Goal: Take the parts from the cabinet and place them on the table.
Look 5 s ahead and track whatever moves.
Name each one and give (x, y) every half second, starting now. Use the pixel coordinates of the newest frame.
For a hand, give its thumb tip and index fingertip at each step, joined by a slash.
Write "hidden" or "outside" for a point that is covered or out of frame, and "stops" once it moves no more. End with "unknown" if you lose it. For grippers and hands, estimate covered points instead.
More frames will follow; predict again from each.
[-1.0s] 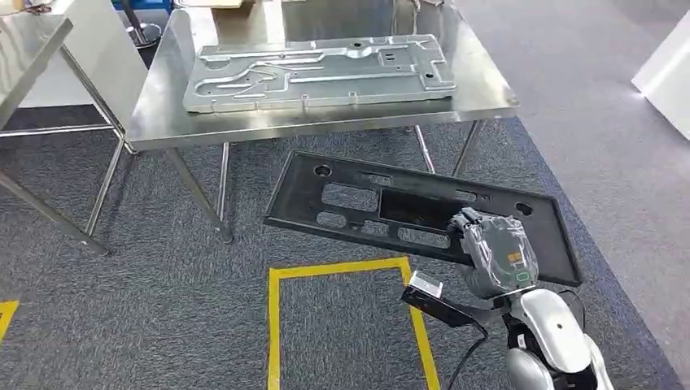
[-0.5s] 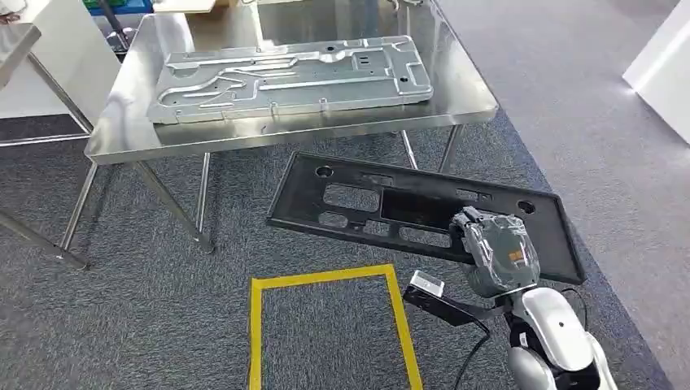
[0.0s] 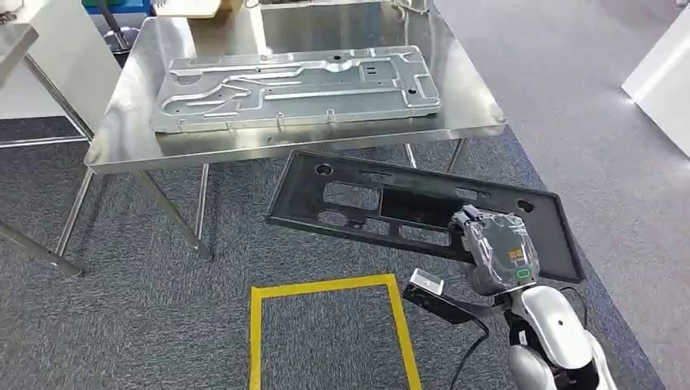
black plastic license plate holder: (426, 211) (426, 210) (426, 208) (422, 205) (403, 203) (382, 203) (372, 206) (367, 205) (356, 206) (344, 214) (331, 221)
right five-fingered robot hand: (459, 240)/(452, 221) (459, 239)/(451, 220) (458, 237)/(450, 218) (455, 234)/(447, 214) (437, 230)/(429, 211) (417, 229)/(409, 209) (408, 229)/(401, 210) (401, 228)/(394, 208) (391, 227)/(383, 207) (378, 232)/(370, 212) (364, 237)/(356, 217)

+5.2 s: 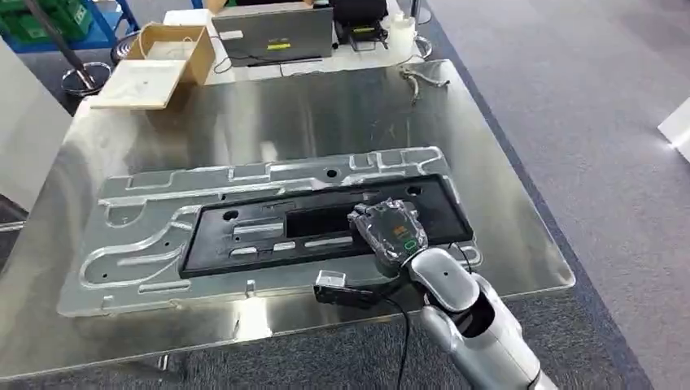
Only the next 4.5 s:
black plastic license plate holder: (326, 224) (326, 225) (326, 229) (321, 231) (316, 227) (311, 223) (312, 207) (326, 178) (327, 145) (339, 120)
right five-fingered robot hand: (359, 239)/(350, 219) (356, 240)/(348, 219) (351, 247)/(345, 219) (336, 260)/(336, 205) (330, 262)/(332, 201) (324, 264)/(328, 197) (321, 267)/(328, 199) (330, 278)/(336, 208) (329, 278)/(335, 206) (349, 322)/(360, 250)

